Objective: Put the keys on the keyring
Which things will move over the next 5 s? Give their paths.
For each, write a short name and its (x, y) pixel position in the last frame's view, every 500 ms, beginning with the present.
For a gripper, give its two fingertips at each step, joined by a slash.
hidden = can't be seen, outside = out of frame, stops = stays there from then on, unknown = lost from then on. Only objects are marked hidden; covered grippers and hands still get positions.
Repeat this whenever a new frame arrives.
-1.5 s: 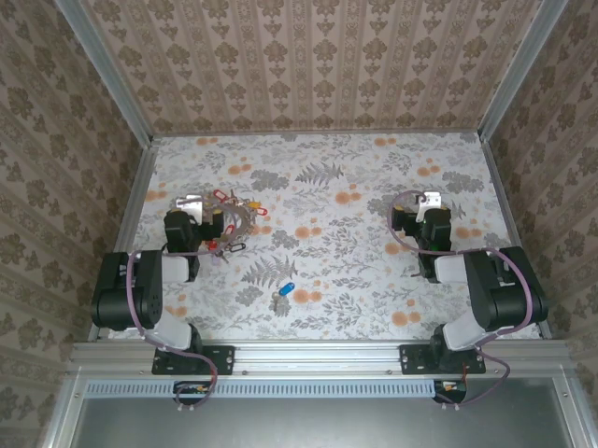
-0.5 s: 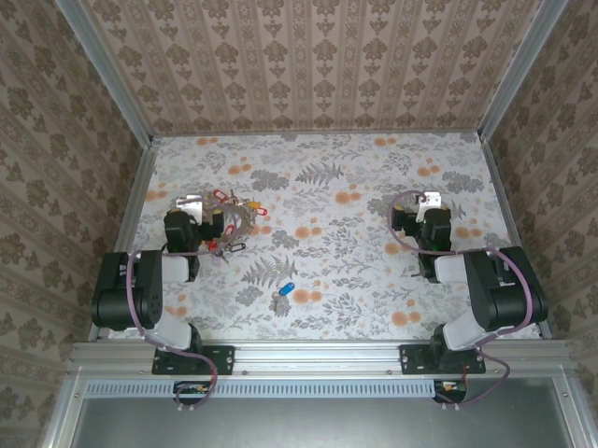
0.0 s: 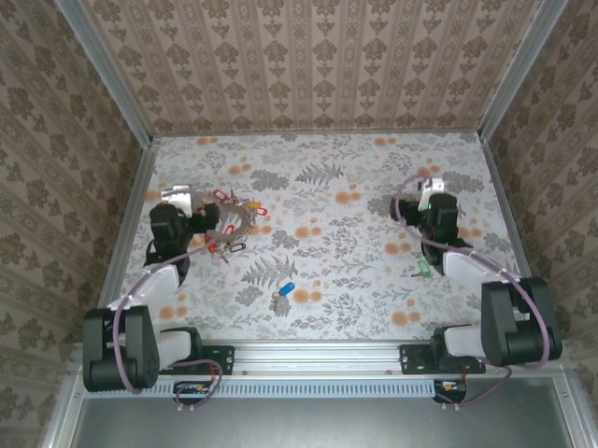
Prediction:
metal keyring disc with tagged keys: (227, 222) (227, 222) (227, 222) (229, 222) (245, 225) (294, 238) (322, 245) stops
robot's left gripper: (176, 202)/(209, 201) (210, 208)/(231, 200) (236, 217)/(254, 211) (242, 224)/(259, 218) (260, 228)/(277, 225) (312, 241)/(328, 243) (339, 244)/(355, 248) (288, 228)/(301, 227) (293, 236)/(301, 234) (300, 242)/(305, 241) (302, 242)/(307, 241)
robot's right gripper: (399, 198)/(431, 198) (382, 211)/(403, 222) (369, 224)/(386, 233) (364, 228)/(381, 238) (362, 232)/(379, 242) (374, 242)/(394, 253) (390, 246)/(410, 258) (356, 241)/(369, 248) (343, 239)/(354, 245) (340, 239)/(350, 244) (339, 237)/(344, 241)

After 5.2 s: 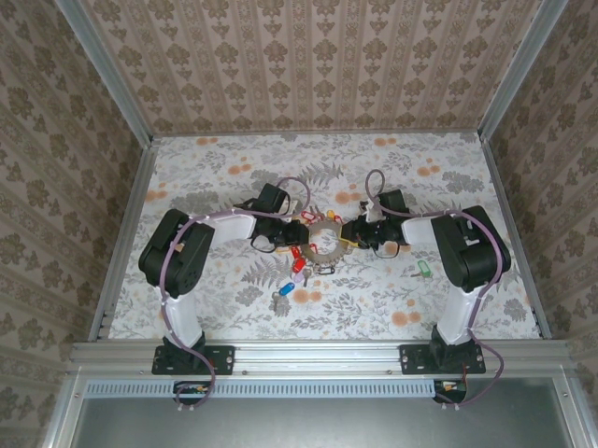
metal keyring disc with tagged keys: (324, 242) (328, 225) (332, 208) (336, 194) (339, 189) (340, 187) (339, 186) (334, 183) (326, 180) stops
robot's left gripper: (302, 242)/(307, 241) (292, 228)/(308, 227) (275, 205)/(295, 195) (302, 193)/(309, 183) (306, 193)/(312, 181) (317, 191)/(321, 182) (322, 187)/(324, 182) (323, 181)/(323, 180) (313, 170)/(314, 170) (308, 176)/(309, 177) (309, 173)/(310, 174)
robot's right gripper: (338, 237)/(342, 239) (344, 229)/(345, 230) (354, 201)/(354, 202) (358, 194)/(358, 195) (360, 191)/(360, 192) (361, 189)/(362, 190) (359, 189)/(359, 190) (362, 187)/(364, 190) (378, 200)/(394, 200) (367, 220)/(378, 211) (351, 224)/(357, 216)

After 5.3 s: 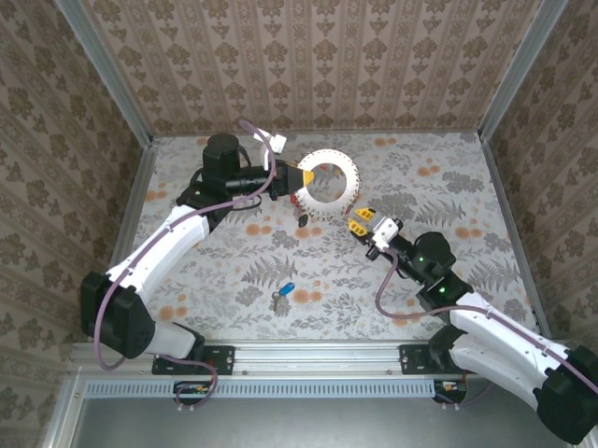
metal keyring disc with tagged keys: (326, 182) (326, 182) (326, 182) (326, 182) (326, 182) (325, 181) (325, 192) (328, 210) (332, 228) (338, 242) (341, 251)
robot's left gripper: (311, 174)/(312, 175) (311, 174)/(312, 175) (311, 174)/(312, 175) (311, 175)/(312, 176) (311, 175)/(312, 176) (309, 173)/(310, 174) (306, 184)/(309, 184) (308, 208)/(314, 203) (310, 219)/(319, 212) (304, 208)/(314, 206) (309, 205)/(313, 217)
robot's right gripper: (349, 218)/(355, 211) (344, 216)/(349, 209) (341, 216)/(347, 208) (340, 215)/(346, 209) (342, 210)/(344, 207) (345, 210)/(345, 209) (345, 213)/(346, 213) (348, 217)/(348, 217) (362, 219)/(363, 219) (357, 230)/(358, 229) (348, 236)/(349, 235)

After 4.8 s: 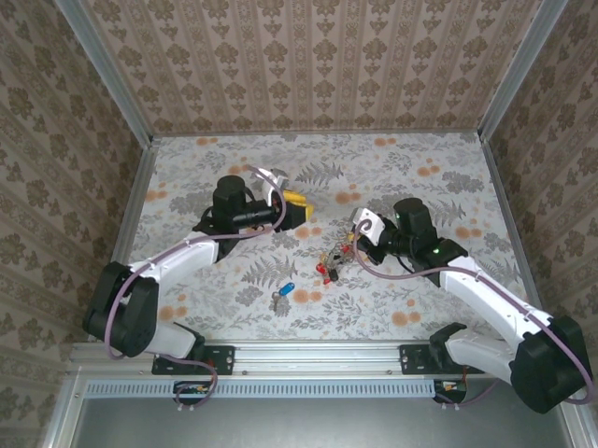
robot's left gripper: (305, 200)/(312, 208) (322, 210)/(324, 225) (338, 227)/(337, 239) (339, 232)/(338, 238) (340, 235)/(339, 241) (343, 239)/(343, 239) (340, 239)/(340, 239) (341, 233)/(341, 233) (340, 231)/(340, 231) (328, 221)/(328, 228) (332, 225)/(332, 233)
robot's right gripper: (350, 236)/(350, 235) (346, 240)/(346, 240) (345, 241)/(346, 240) (344, 241)/(345, 240) (344, 241)/(344, 240) (343, 241)/(343, 241) (346, 237)/(348, 231) (344, 237)/(346, 231) (342, 232)/(342, 231) stops

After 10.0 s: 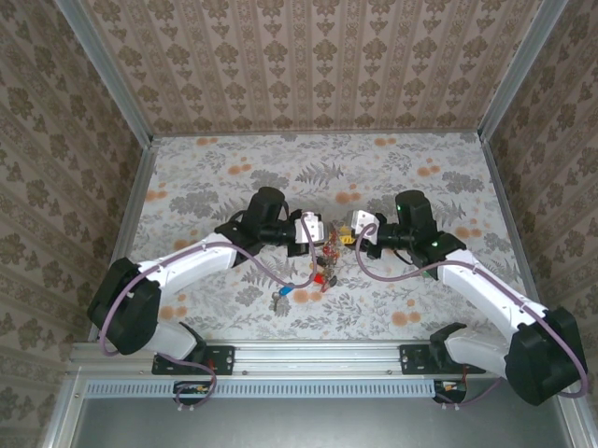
robot's left gripper: (329, 236)/(329, 236) (326, 228)/(326, 228) (326, 228)/(326, 228) (324, 229)/(324, 229) (325, 228)/(325, 228) (326, 224)/(326, 227) (327, 230)/(327, 232) (328, 231)/(328, 231) (328, 231)/(328, 234) (328, 231)/(328, 231) (328, 225)/(328, 225)
robot's right gripper: (339, 237)/(341, 231) (338, 235)/(340, 228) (334, 229)/(336, 222) (329, 228)/(330, 220) (329, 229)/(329, 225) (330, 226)/(330, 225) (332, 230)/(332, 229) (332, 230)/(332, 230) (332, 230)/(332, 229) (332, 230)/(332, 228) (383, 203)/(393, 201)

